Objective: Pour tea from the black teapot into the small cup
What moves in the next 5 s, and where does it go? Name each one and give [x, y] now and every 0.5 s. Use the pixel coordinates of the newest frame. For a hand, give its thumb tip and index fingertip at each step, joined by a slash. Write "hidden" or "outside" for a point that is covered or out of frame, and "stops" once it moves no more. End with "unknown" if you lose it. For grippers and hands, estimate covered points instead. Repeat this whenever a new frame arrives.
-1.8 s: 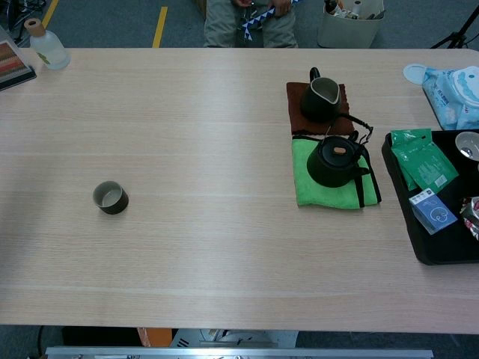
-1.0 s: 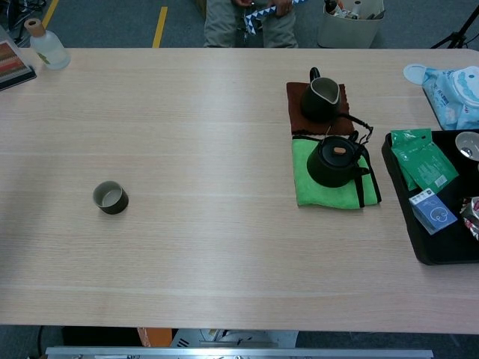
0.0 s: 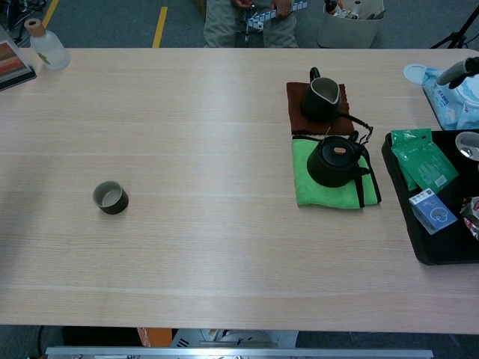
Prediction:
right robot hand: [478, 136]/[439, 82] [441, 137]/[410, 86] [406, 139]/[382, 90] [382, 140]/[359, 97] [368, 135]/[343, 92] [356, 134]/[329, 91] [367, 141]/[337, 102] [373, 136]/[342, 99] [372, 134]/[341, 100] [352, 137]/[319, 98] [354, 147]/[320, 111]

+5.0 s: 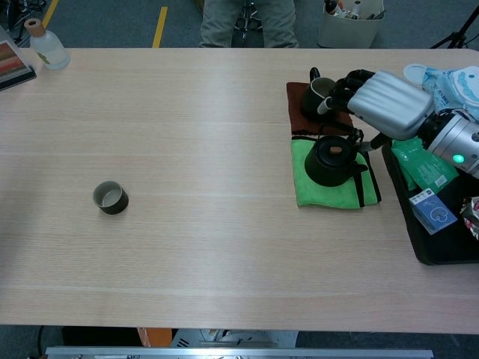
black teapot: [333, 159] [333, 160] [333, 161] [332, 161] [332, 161] [327, 162] [323, 165] [323, 166] [323, 166] [329, 165] [332, 162]
right robot hand: [354, 147]/[320, 111] [356, 152]/[319, 118] [352, 168]/[312, 133] [349, 179]/[306, 145] [350, 177]/[307, 143] [333, 177]/[291, 141] [319, 179]/[277, 144] [316, 179]/[275, 144] [321, 185]/[280, 151] [332, 185]/[290, 152] [324, 175]/[285, 140]

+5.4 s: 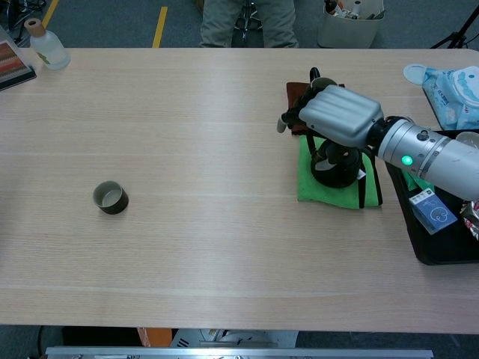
black teapot: [335, 160] [334, 152] [333, 151] [332, 152] [332, 152] [334, 153] [340, 156] [345, 158] stops
right robot hand: [317, 167]/[281, 131] [314, 147]/[284, 114] [321, 147]/[291, 113] [333, 149]/[300, 113] [346, 140]/[314, 103] [341, 147]/[309, 111] [350, 153]/[318, 118] [363, 153]/[327, 112] [371, 154]/[324, 106] [371, 166]/[316, 115] [365, 171]/[310, 120]

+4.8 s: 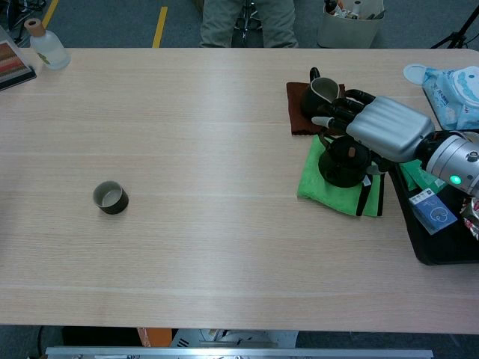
black teapot: [344, 157] [343, 157] [335, 156] [335, 157] [335, 157] [335, 157] [338, 159] [339, 162] stops
right robot hand: [367, 171]/[314, 120] [362, 171]/[305, 120] [346, 171]/[288, 120] [335, 171]/[283, 116] [331, 162]/[287, 96] [329, 159]/[290, 97] [339, 161]/[299, 93] [358, 179]/[311, 107] [371, 185]/[332, 142] [382, 197]/[347, 162] [381, 203]/[347, 171]

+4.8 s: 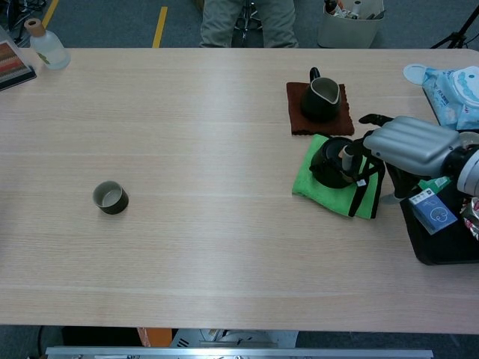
black teapot: [341, 162] [341, 162] [341, 162] [341, 162] [342, 164] [342, 164] [342, 165] [342, 161] [344, 147] [347, 135] [358, 117]
right robot hand: [381, 200]/[347, 168] [382, 208]/[348, 177] [386, 213]/[352, 177] [387, 218]/[353, 179] [382, 215]/[362, 194] [371, 202]/[370, 179] [362, 189]/[375, 164] [349, 170]/[376, 146] [332, 143]/[376, 124] [336, 120]/[382, 104] [346, 105]/[390, 89]

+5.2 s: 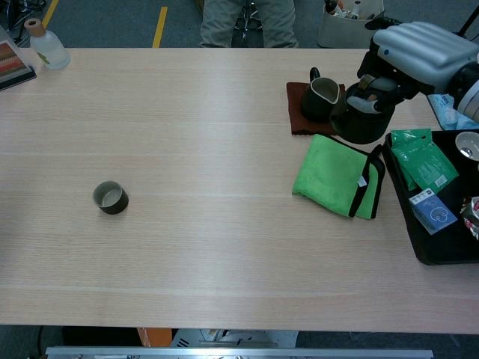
black teapot: [363, 110] [375, 105] [377, 108] [375, 110] [377, 112] [379, 113] stops
small dark cup: [111, 197] [111, 197] [111, 197] [111, 197] [111, 197] [111, 197] [111, 197] [113, 195] [133, 187] [172, 185] [192, 191]
left robot hand: outside outside [25, 202]/[56, 140] [54, 208]/[81, 160] [81, 214]/[105, 170] [94, 215]/[116, 177] [102, 215]/[120, 182] [107, 211]/[123, 182] [127, 202]/[144, 174] [165, 200]/[183, 172] [186, 205]/[203, 177]
right robot hand: [350, 100]/[392, 85] [358, 96]/[403, 82] [361, 98]/[406, 84] [360, 101]/[404, 86] [362, 103]/[406, 88] [364, 104]/[409, 89] [365, 105]/[410, 90] [367, 105]/[412, 91] [366, 102]/[411, 87] stops

